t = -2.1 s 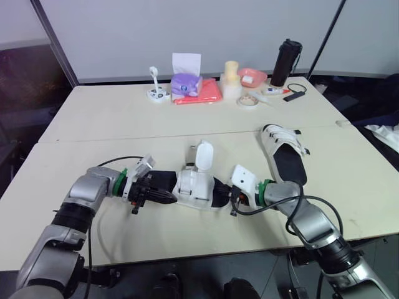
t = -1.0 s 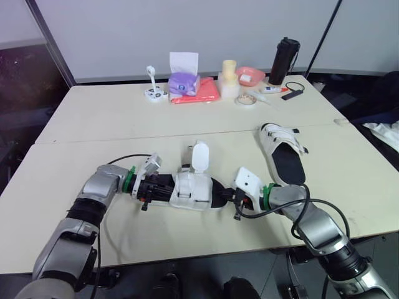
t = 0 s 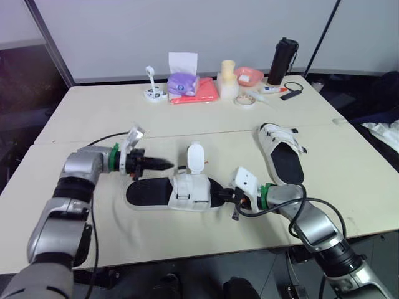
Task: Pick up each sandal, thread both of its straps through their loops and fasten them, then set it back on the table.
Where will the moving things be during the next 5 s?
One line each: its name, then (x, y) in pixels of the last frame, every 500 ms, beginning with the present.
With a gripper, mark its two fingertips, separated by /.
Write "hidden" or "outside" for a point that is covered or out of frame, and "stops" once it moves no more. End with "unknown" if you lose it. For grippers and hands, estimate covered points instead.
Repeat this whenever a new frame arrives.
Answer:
left gripper: (174, 164)/(173, 166) (188, 151)/(188, 153) (202, 137)/(202, 139) (212, 125)/(213, 127) (210, 120)/(211, 122) (218, 167)/(217, 169) (219, 206)/(218, 208) (217, 224)/(195, 262) (190, 200)/(184, 233) (186, 227)/(191, 244) (206, 222)/(211, 233)

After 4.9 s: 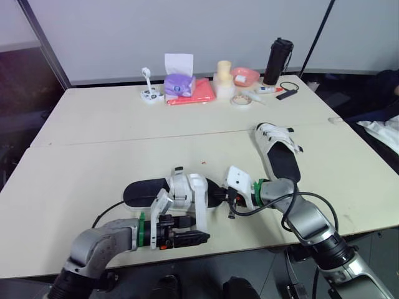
left gripper: (204, 221)/(210, 236) (208, 218)/(209, 220) (205, 196)/(206, 198) (205, 181)/(206, 182) (207, 183)/(208, 185) (210, 184)/(211, 185) (210, 184)/(212, 185) (207, 183)/(208, 185) (208, 186)/(210, 188) (209, 192)/(210, 194) (209, 181)/(211, 183)

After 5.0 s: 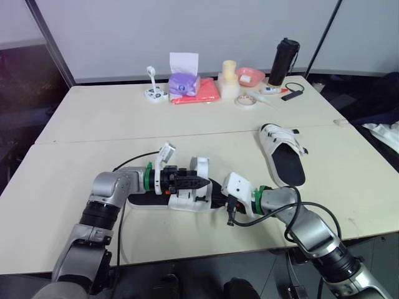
left gripper: (209, 181)/(211, 183) (207, 178)/(208, 179) (214, 175)/(215, 176) (213, 178)/(214, 180) (209, 179)/(211, 180) (207, 181)/(209, 182) (207, 186)/(208, 187) (208, 190)/(208, 192) (205, 192)/(204, 201) (200, 193)/(198, 212) (195, 194)/(191, 224)

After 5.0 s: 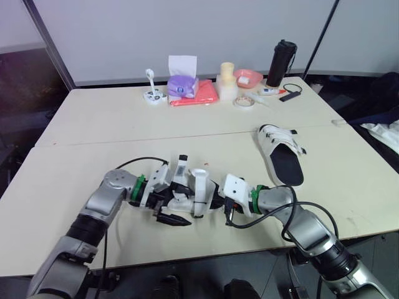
left gripper: (195, 194)/(191, 224) (185, 208)/(179, 239) (188, 216)/(189, 247) (206, 212)/(210, 235) (206, 226)/(205, 229) (190, 244)/(189, 247) (198, 206)/(197, 211) (205, 176)/(204, 183) (208, 159)/(213, 170) (206, 147)/(216, 159) (205, 153)/(211, 165)

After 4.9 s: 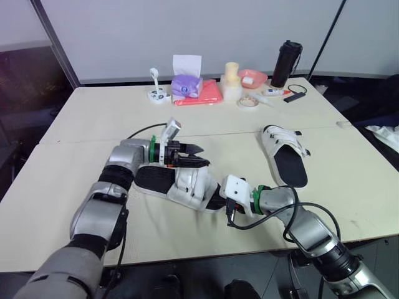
left gripper: (204, 150)/(210, 163) (209, 163)/(213, 174) (212, 161)/(213, 163) (214, 153)/(215, 155) (215, 150)/(216, 152) (213, 154)/(214, 156) (211, 158)/(212, 160) (202, 149)/(208, 164) (187, 136)/(193, 154) (182, 147)/(188, 154) (181, 165)/(186, 158)
right gripper: (210, 198)/(210, 202) (210, 198)/(210, 202) (210, 198)/(210, 202) (211, 198)/(211, 202) (213, 196)/(213, 200) (213, 196)/(213, 200) (213, 196)/(213, 201) (212, 196)/(212, 201) (212, 196)/(212, 200) (215, 185)/(215, 189) (219, 173)/(218, 176)

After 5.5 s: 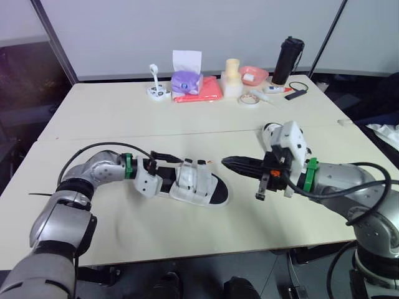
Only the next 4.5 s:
white sandal with black insole: (183, 184) (187, 182) (189, 181) (188, 176) (186, 167) (184, 162) (180, 158) (172, 152) (167, 150) (163, 149)
left gripper: (180, 183)/(185, 161) (192, 180)/(199, 164) (198, 180)/(204, 173) (200, 173)/(203, 165) (198, 161)/(200, 145) (198, 152)/(199, 138) (193, 143)/(193, 138) (182, 133)/(180, 128) (175, 131)/(170, 121) (170, 129)/(163, 116)
right gripper: (222, 160)/(221, 162) (222, 161)/(221, 162) (222, 162)/(221, 164) (220, 164)/(219, 166) (217, 166)/(216, 168) (215, 167)/(215, 169) (214, 167)/(214, 170) (212, 169)/(212, 171) stops

